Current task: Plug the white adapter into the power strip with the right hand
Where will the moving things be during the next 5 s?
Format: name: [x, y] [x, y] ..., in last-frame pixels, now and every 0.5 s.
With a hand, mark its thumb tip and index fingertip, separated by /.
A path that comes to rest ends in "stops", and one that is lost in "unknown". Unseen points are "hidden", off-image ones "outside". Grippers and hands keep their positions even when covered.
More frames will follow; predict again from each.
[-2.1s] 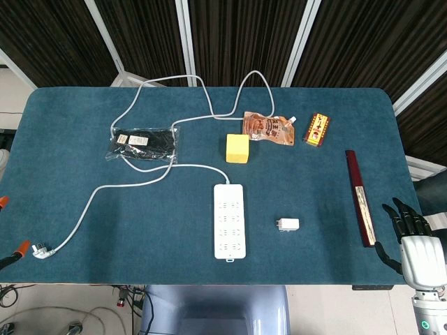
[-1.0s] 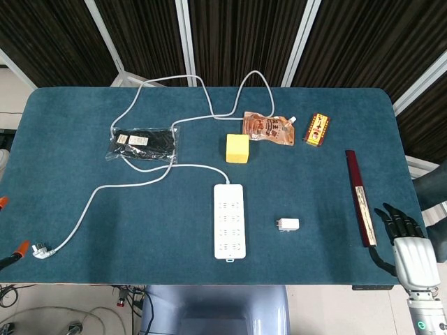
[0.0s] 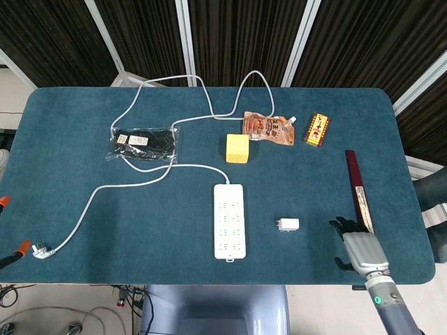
white adapter: [288, 224] [288, 224] [288, 224] [288, 224] [288, 224] [285, 224] [280, 223] [277, 223] stops
right robot hand: [336, 258]/[330, 222] [318, 255]/[311, 221] [320, 257]/[312, 223] [314, 258]/[305, 223] [309, 257]/[300, 223] [304, 257]/[295, 222] [299, 257]/[288, 222] [294, 257]/[282, 222] [294, 249]/[284, 211] [287, 241]/[281, 203] [280, 237]/[276, 206]

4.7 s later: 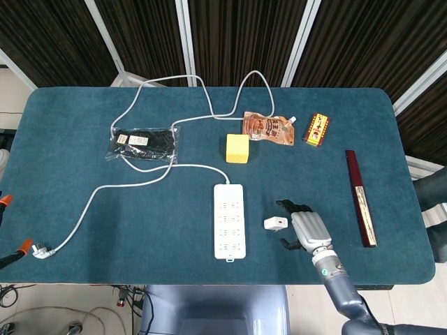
white adapter: [276, 223] [276, 223] [276, 224] [275, 225] [274, 225] [273, 222] [269, 217] [260, 213] [250, 219] [243, 210] [237, 202]
right robot hand: [281, 239]/[277, 202] [278, 236]/[276, 209] [276, 232]/[275, 215] [275, 232]/[275, 217] [273, 231]/[274, 217] [272, 229]/[273, 215] [268, 223]/[269, 210] [259, 220]/[258, 206] [251, 225]/[251, 211] [244, 217]/[244, 202] [238, 210]/[238, 195]

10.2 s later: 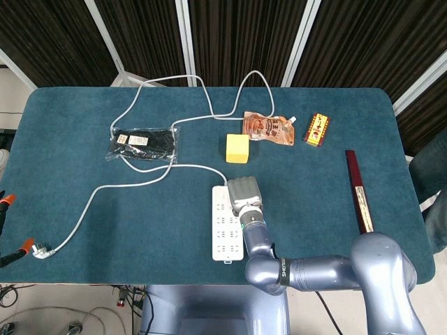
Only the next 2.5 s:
right robot hand: [235, 211]/[235, 196] [234, 212]/[234, 197] [233, 213]/[232, 198] [235, 213]/[234, 198] [244, 212]/[239, 185] [253, 211]/[242, 167]

